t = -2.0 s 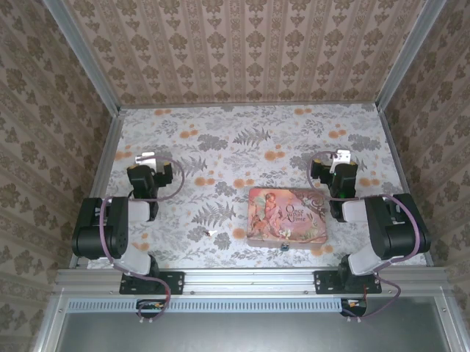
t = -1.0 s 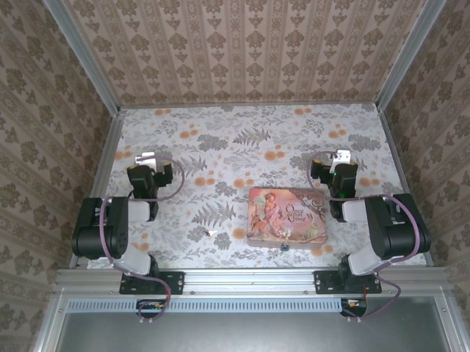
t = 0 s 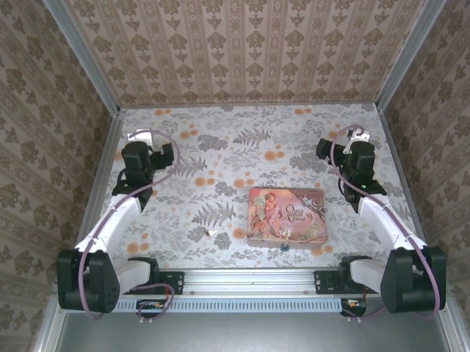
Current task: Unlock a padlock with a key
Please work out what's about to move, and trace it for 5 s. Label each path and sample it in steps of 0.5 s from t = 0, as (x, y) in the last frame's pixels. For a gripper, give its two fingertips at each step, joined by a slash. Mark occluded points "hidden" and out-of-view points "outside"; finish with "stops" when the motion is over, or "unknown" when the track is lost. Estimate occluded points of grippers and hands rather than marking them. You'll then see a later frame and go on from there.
pink storybook box: (286, 218) (286, 218) (286, 218) (286, 218) (276, 212) (260, 184) (255, 171) stops
small metal padlock: (284, 247) (284, 247) (284, 247) (284, 247) (277, 240) (262, 209) (255, 196) stops
robot's left gripper: (136, 147)/(164, 142) (183, 166)/(209, 163) (219, 188)/(244, 188) (234, 200)/(258, 198) (240, 204)/(262, 200) (227, 175)/(246, 165) (222, 163)/(240, 153) (211, 156)/(228, 145) (198, 158)/(215, 146) (173, 172)/(188, 155) (163, 175)/(176, 156)
robot's right gripper: (326, 138)/(352, 145) (319, 178)/(336, 187) (318, 201)/(336, 211) (311, 208)/(324, 217) (301, 201)/(309, 206) (285, 171)/(291, 176) (278, 157)/(286, 164) (291, 143)/(311, 155) (281, 142)/(301, 149) (223, 212)/(236, 204) (209, 230)/(217, 222)

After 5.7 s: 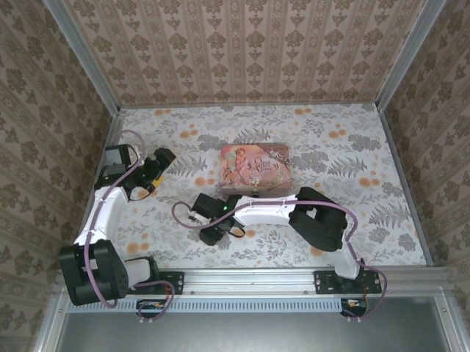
small silver key: hidden hidden hidden (229, 201) (235, 192) (242, 180) (244, 177) (245, 175) (244, 169) (243, 160) (240, 153)
robot's left gripper: (163, 175)/(174, 156) (164, 176)/(175, 157) (164, 177)/(175, 157) (183, 176)/(195, 160) (226, 172)/(233, 164) (244, 167)/(249, 162) (251, 168)/(254, 164) (256, 165)/(257, 164) (252, 161)/(252, 161) (245, 153)/(245, 153) (243, 143)/(243, 143)
robot's right gripper: (204, 237)/(211, 228) (205, 235)/(210, 227) (205, 229)/(205, 229) (223, 203)/(224, 203) (241, 178)/(241, 178) (244, 174)/(244, 174) (245, 174)/(245, 174) (246, 173)/(246, 173) (253, 174)/(257, 175) (259, 163)/(263, 165) (248, 159)/(250, 162)

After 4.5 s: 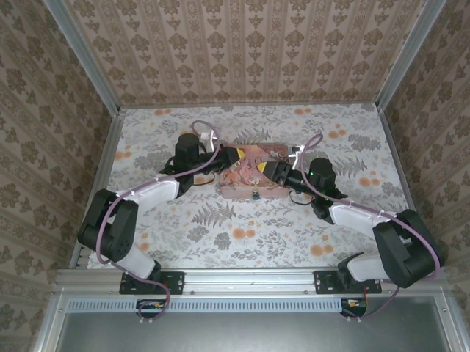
small silver key: (243, 160) (240, 153) (240, 149) (240, 149) (242, 151) (254, 160) (255, 170) (255, 175) (254, 174) stops
robot's left gripper: (245, 153)/(245, 153) (243, 143)/(243, 143) (242, 138)/(242, 138) (243, 139)/(243, 139) (242, 138)/(242, 138) (223, 140)/(229, 130) (232, 157)/(240, 146) (248, 163)/(253, 155) (253, 167)/(258, 160) stops
robot's right gripper: (259, 163)/(263, 165) (247, 158)/(250, 162) (244, 150)/(245, 153) (242, 146)/(242, 149) (240, 149)/(240, 149) (257, 156)/(257, 156) (258, 165)/(258, 165) (255, 173)/(256, 173) (255, 171)/(255, 171) stops

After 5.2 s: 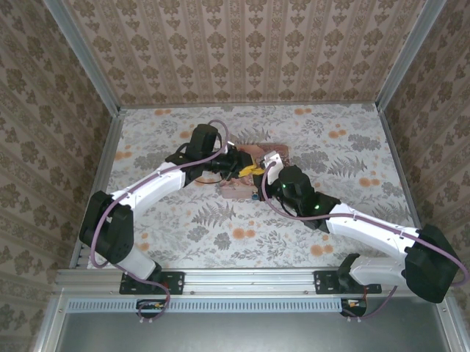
small silver key: (252, 171) (249, 165) (247, 158) (246, 142) stops
robot's left gripper: (255, 167)/(257, 164) (257, 165)/(257, 165) (250, 153)/(250, 153) (246, 133)/(246, 133) (246, 130)/(246, 130) stops
robot's right gripper: (254, 169)/(255, 169) (254, 169)/(255, 169) (273, 164)/(287, 162) (258, 155)/(265, 159) (258, 137)/(260, 142) (255, 133)/(255, 140) (252, 130)/(251, 135) (251, 132)/(250, 135) (250, 133)/(250, 134) (255, 136)/(253, 146) (251, 137)/(246, 150)

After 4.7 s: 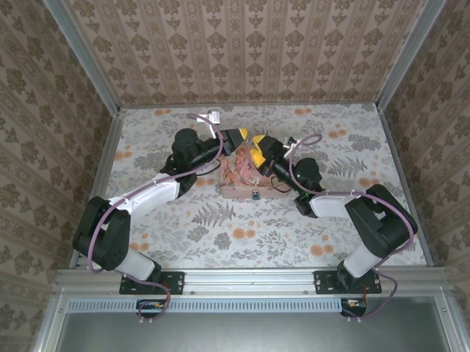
small silver key: (247, 140) (245, 140) (245, 140) (246, 142) (249, 148) (250, 153) (247, 152) (244, 151) (244, 151) (243, 152) (237, 147)
robot's left gripper: (246, 128)/(246, 128) (245, 128)/(245, 128) (245, 129)/(245, 129) (245, 130)/(245, 130) (241, 134)/(245, 131) (234, 144)/(238, 136) (240, 156)/(242, 147) (242, 151)/(243, 146) (243, 150)/(243, 147) (243, 148)/(243, 148) (231, 145)/(231, 145)
robot's right gripper: (255, 136)/(252, 147) (252, 136)/(246, 150) (250, 133)/(246, 140) (249, 134)/(248, 135) (252, 140)/(252, 141) (254, 147)/(254, 148) (250, 144)/(249, 145) (249, 145)/(248, 146) (249, 144)/(248, 146) (249, 145)/(248, 146) (272, 150)/(277, 166)

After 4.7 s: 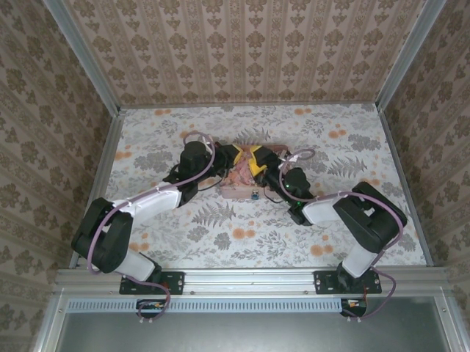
small silver key: (243, 153) (233, 143) (238, 142) (242, 142) (246, 142) (248, 142) (249, 143) (250, 144) (250, 145) stops
robot's left gripper: (241, 148)/(241, 148) (232, 136)/(232, 136) (238, 133)/(238, 133) (244, 135)/(244, 135) (248, 135)/(248, 135) (248, 134)/(248, 134) (248, 133)/(248, 133) (248, 138)/(248, 138) (247, 139)/(247, 139) (248, 138)/(248, 138) (245, 137)/(248, 136)
robot's right gripper: (253, 146)/(252, 156) (273, 147)/(286, 159) (270, 157)/(280, 163) (262, 141)/(263, 146) (255, 133)/(255, 136) (250, 137)/(250, 139) (250, 139)/(250, 140) (253, 141)/(253, 142) (254, 141)/(254, 142) (253, 143)/(253, 143) (254, 147)/(254, 147)

